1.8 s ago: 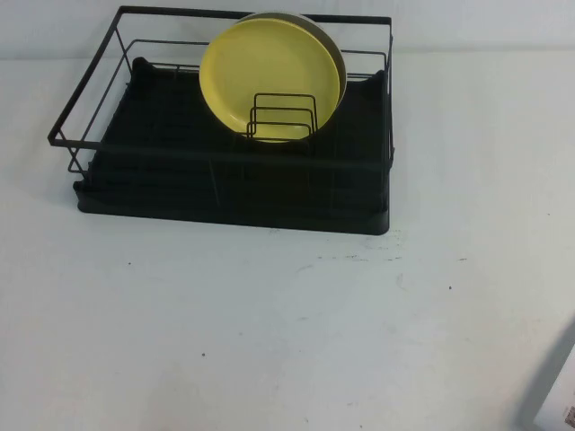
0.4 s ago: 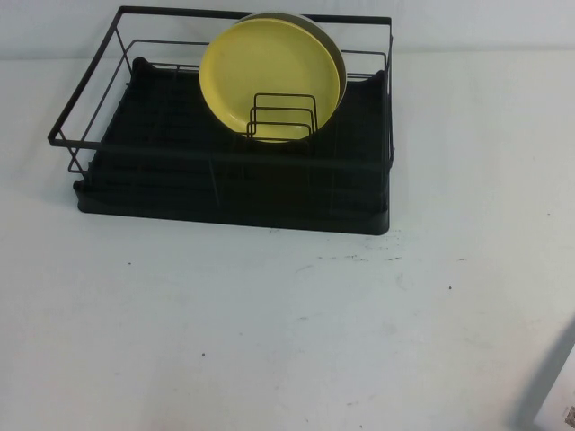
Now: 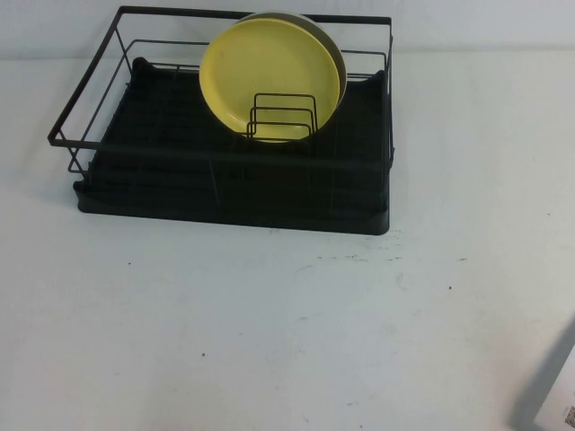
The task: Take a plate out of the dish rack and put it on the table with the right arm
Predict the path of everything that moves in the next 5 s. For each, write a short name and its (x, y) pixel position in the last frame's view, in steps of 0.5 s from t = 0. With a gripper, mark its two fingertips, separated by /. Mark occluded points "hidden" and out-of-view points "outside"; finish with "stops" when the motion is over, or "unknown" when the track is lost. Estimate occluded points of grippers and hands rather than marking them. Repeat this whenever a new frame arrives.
yellow plate: (270, 80) (270, 80) (270, 80) (270, 80) (270, 80) (270, 81) (270, 84) (271, 91) stops
robot's right gripper: outside outside outside (451, 150)/(451, 150) (341, 83)/(348, 79) (309, 71)/(329, 58) (309, 73)/(328, 60) (308, 73)/(326, 59) (305, 76)/(321, 58) (308, 60)/(325, 43) (303, 46)/(321, 27)

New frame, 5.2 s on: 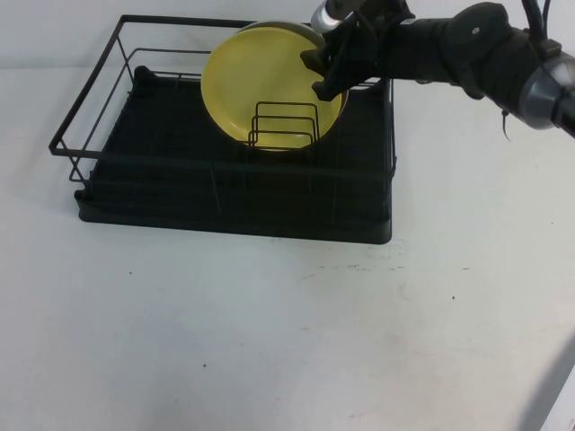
yellow plate: (271, 89) (271, 89) (271, 89) (271, 87) (265, 60) (266, 38) (269, 158) (273, 313) (272, 306) (273, 301) (273, 301)
robot's right gripper: (305, 56)/(322, 38) (308, 67)/(326, 50) (310, 69)/(324, 57) (319, 58)/(322, 56) (318, 31)/(320, 30) outside (405, 91)/(406, 91) (358, 284)/(359, 284) (346, 292)/(346, 292) (342, 282)/(352, 282) (351, 253)/(368, 252)

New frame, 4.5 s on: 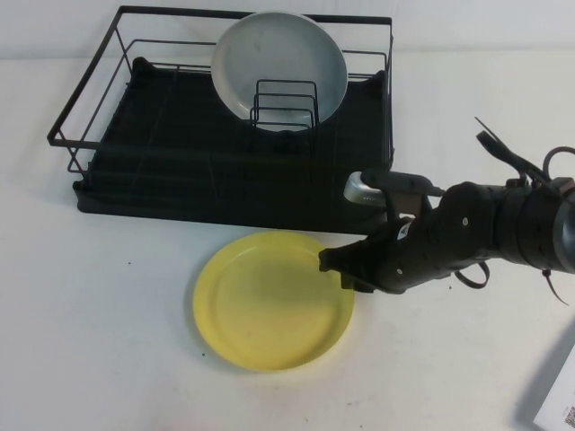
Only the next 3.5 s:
robot's right gripper: (342, 282)/(352, 282) (351, 253)/(368, 252) (490, 284)/(490, 284) (549, 317)/(549, 317) outside outside outside outside

